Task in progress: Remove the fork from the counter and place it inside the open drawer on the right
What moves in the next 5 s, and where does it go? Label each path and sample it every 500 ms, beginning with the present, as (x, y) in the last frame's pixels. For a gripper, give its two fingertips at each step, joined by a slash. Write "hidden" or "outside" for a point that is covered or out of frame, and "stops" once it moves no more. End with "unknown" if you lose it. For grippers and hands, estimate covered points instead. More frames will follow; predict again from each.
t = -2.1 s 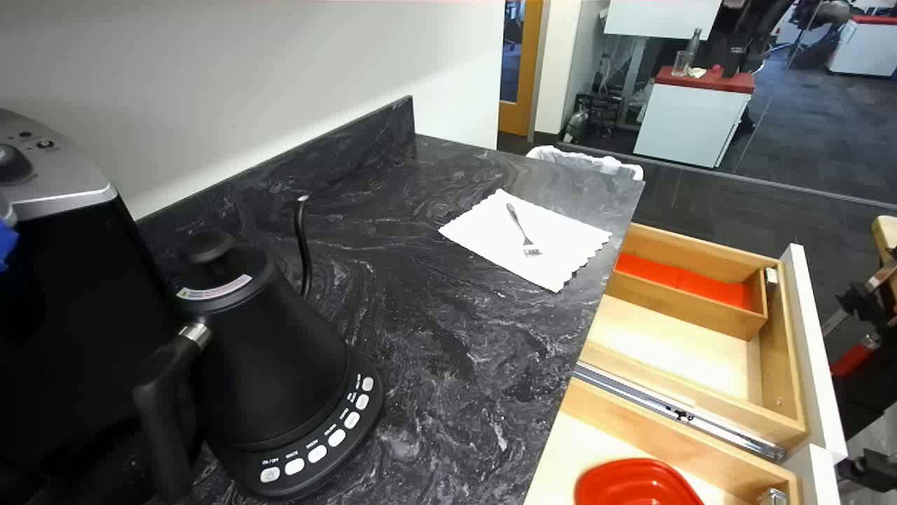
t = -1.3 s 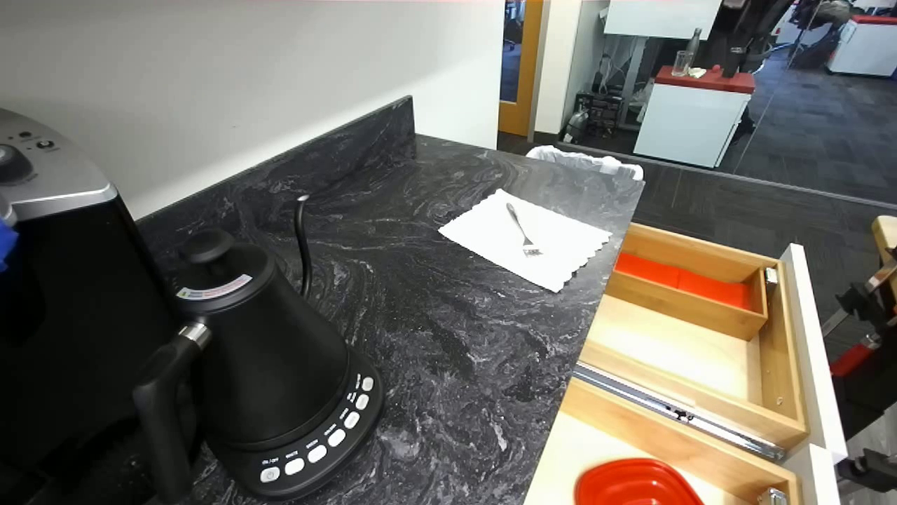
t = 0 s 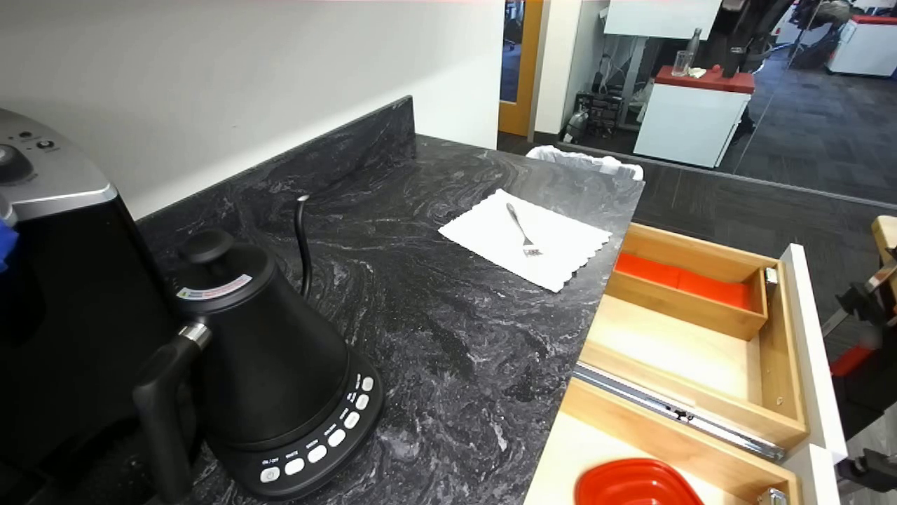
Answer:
gripper: (747, 2)/(720, 32) (728, 22)/(700, 50) (679, 63)/(652, 89) (639, 78)/(614, 105) (592, 120)/(566, 148) (575, 136)/(547, 165) (575, 136)/(547, 165) (562, 137)/(531, 163) (559, 172)/(519, 190) (552, 190)/(507, 203) (553, 200)/(507, 211)

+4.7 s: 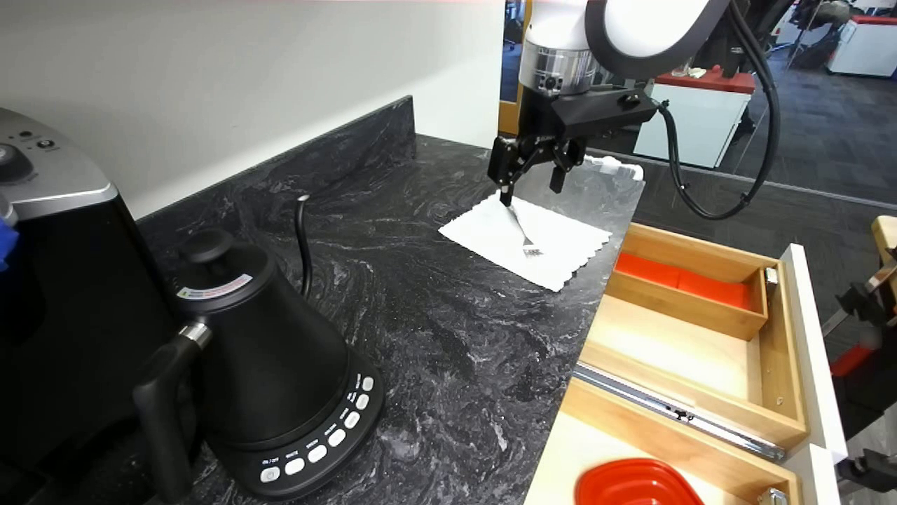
silver fork: (523, 231) (523, 231) (523, 231) (523, 231) (523, 231) (523, 231) (523, 231) (526, 229) (529, 219) (534, 210) (540, 187)
gripper: (552, 191)/(507, 203) (552, 206)/(505, 217) (545, 213)/(499, 221) (551, 213)/(504, 219) (556, 222)/(509, 228) (550, 229)/(510, 234) (534, 233)/(517, 235) (527, 233)/(524, 234) (528, 218)/(525, 218) (535, 213)/(532, 213) (538, 193)/(535, 193)

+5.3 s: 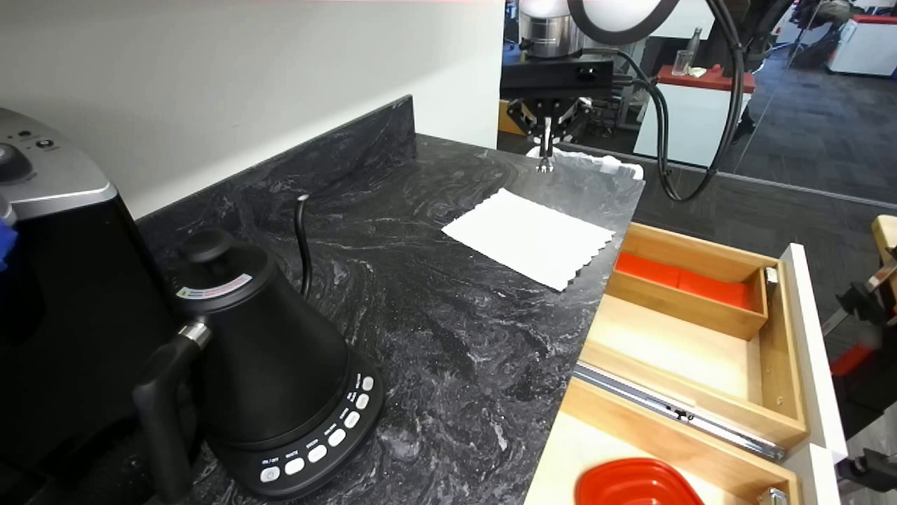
silver fork: (547, 150) (570, 129) (584, 121) (586, 140) (588, 153) (590, 166) (590, 170) (590, 171) (592, 144) (603, 123) (620, 100)
gripper: (547, 153)/(544, 153) (577, 128)/(574, 128) (590, 113)/(587, 113) (592, 138)/(590, 137) (595, 158)/(592, 157) (591, 166)/(589, 164) (591, 169)/(588, 167) (590, 170)/(588, 168) (586, 154)/(584, 152) (597, 128)/(596, 126) (617, 102)/(618, 100)

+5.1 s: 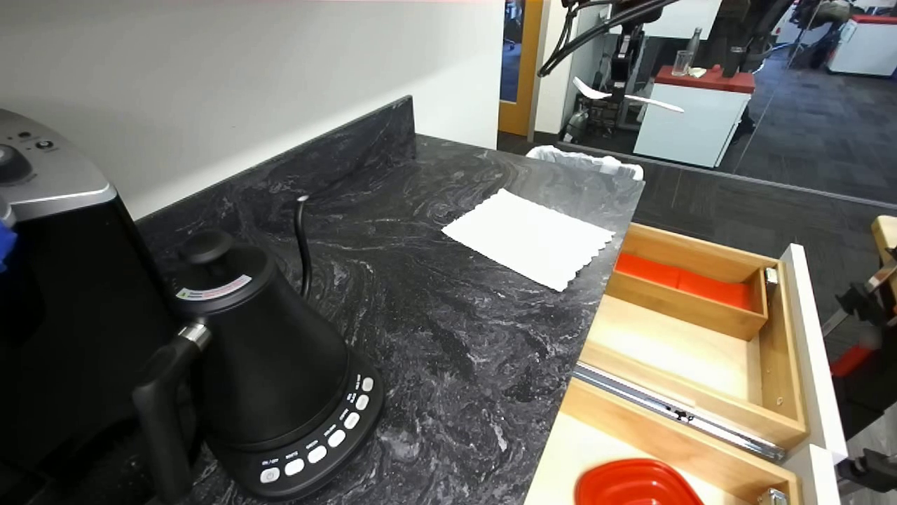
silver fork: (622, 97) (618, 104) (619, 107) (623, 105) (648, 101) (693, 102) (732, 113) (747, 137) (748, 153) (740, 166) (732, 179)
gripper: (618, 100)/(619, 98) (614, 110)/(616, 108) (616, 109)/(617, 108) (618, 109)/(619, 108) (640, 102)/(641, 100) (689, 103)/(689, 102) (725, 115)/(725, 114) (740, 138)/(740, 137) (736, 172)/(736, 171) (718, 179)/(718, 178) (720, 184)/(720, 183)

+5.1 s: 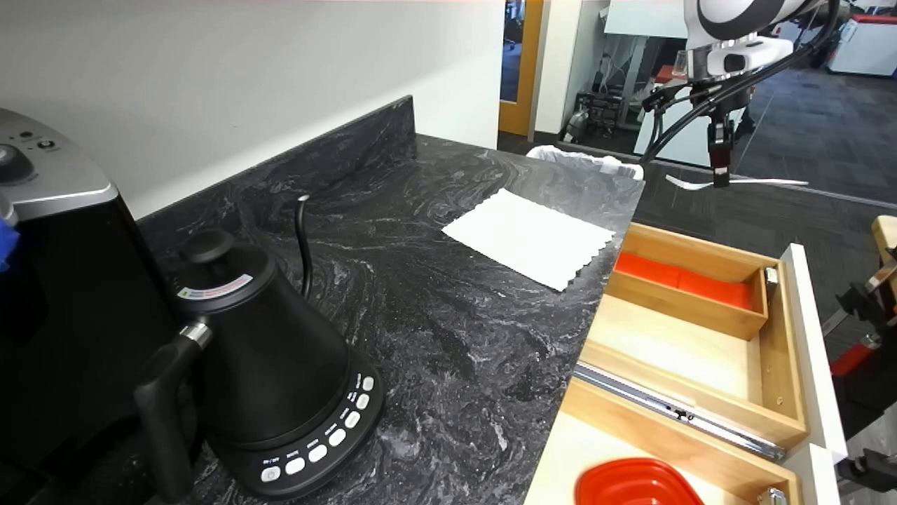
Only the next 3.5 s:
silver fork: (730, 182) (728, 184) (726, 187) (729, 185) (688, 265) (684, 277) stops

